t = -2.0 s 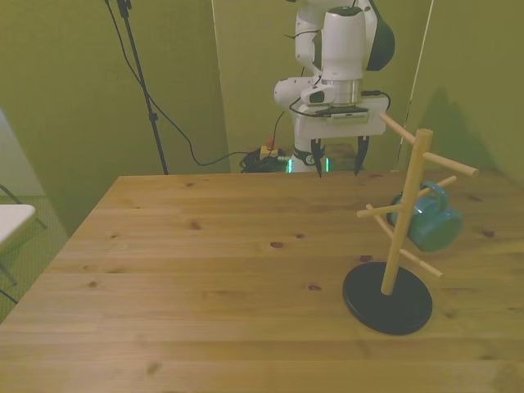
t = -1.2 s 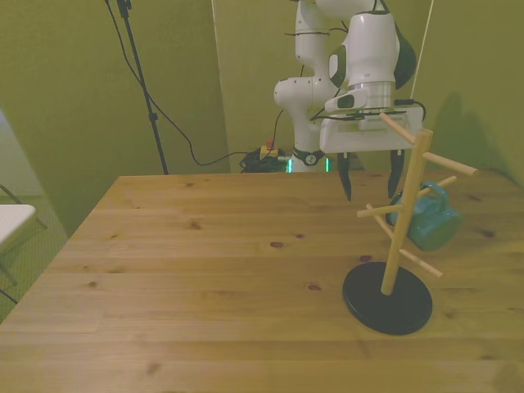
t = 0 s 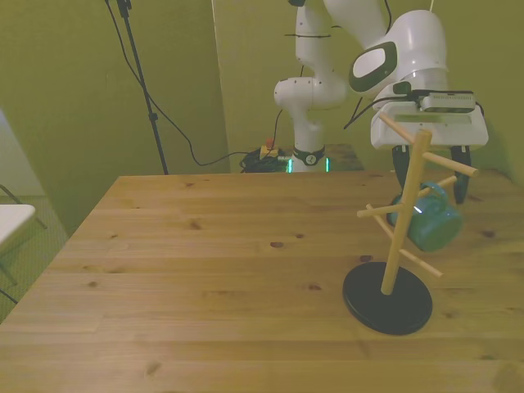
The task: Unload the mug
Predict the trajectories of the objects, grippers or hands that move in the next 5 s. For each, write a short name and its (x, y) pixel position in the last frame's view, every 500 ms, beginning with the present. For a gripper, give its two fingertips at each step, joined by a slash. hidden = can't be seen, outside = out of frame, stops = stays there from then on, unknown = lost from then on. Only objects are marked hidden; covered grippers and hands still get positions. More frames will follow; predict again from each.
teal mug: (426, 218) (427, 219) (426, 218) (428, 218) (430, 219) (431, 217) (430, 211) (432, 199) (437, 193) (445, 196) (466, 196)
gripper: (416, 200)/(460, 199) (417, 220)/(463, 222) (420, 228)/(467, 230) (429, 229)/(465, 230) (440, 229)/(455, 230) (451, 226)/(452, 226) (453, 220)/(453, 220) (457, 206)/(457, 206) (462, 202)/(462, 202) (470, 204)/(470, 204) (491, 201)/(491, 201)

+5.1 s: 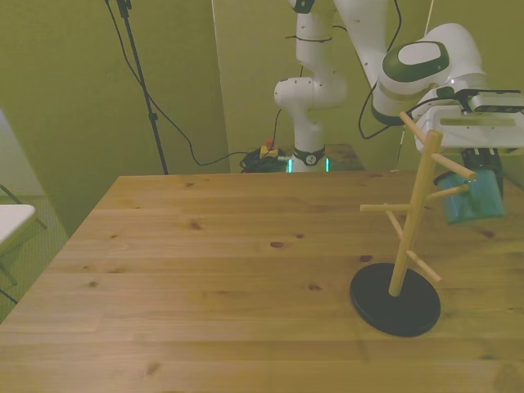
teal mug: (470, 196) (486, 198) (502, 200) (460, 188) (378, 168) (305, 172) (273, 197) (267, 214) (271, 222) (269, 224) (268, 227)
gripper: (496, 201)/(496, 201) (512, 200)/(512, 200) outside (502, 184)/(502, 184) (402, 169)/(402, 169) (317, 179)/(317, 179) (288, 208)/(288, 208) (292, 225)/(292, 225) (289, 227)/(289, 227) (287, 229)/(287, 229) (288, 234)/(288, 234)

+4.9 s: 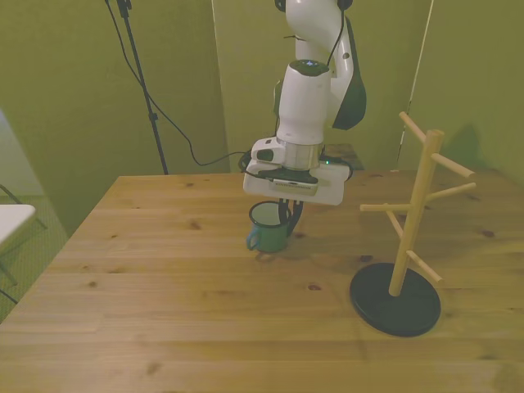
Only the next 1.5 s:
gripper: (288, 234)/(288, 234) (288, 233)/(288, 233) (279, 214)/(292, 216) (357, 191)/(386, 187)

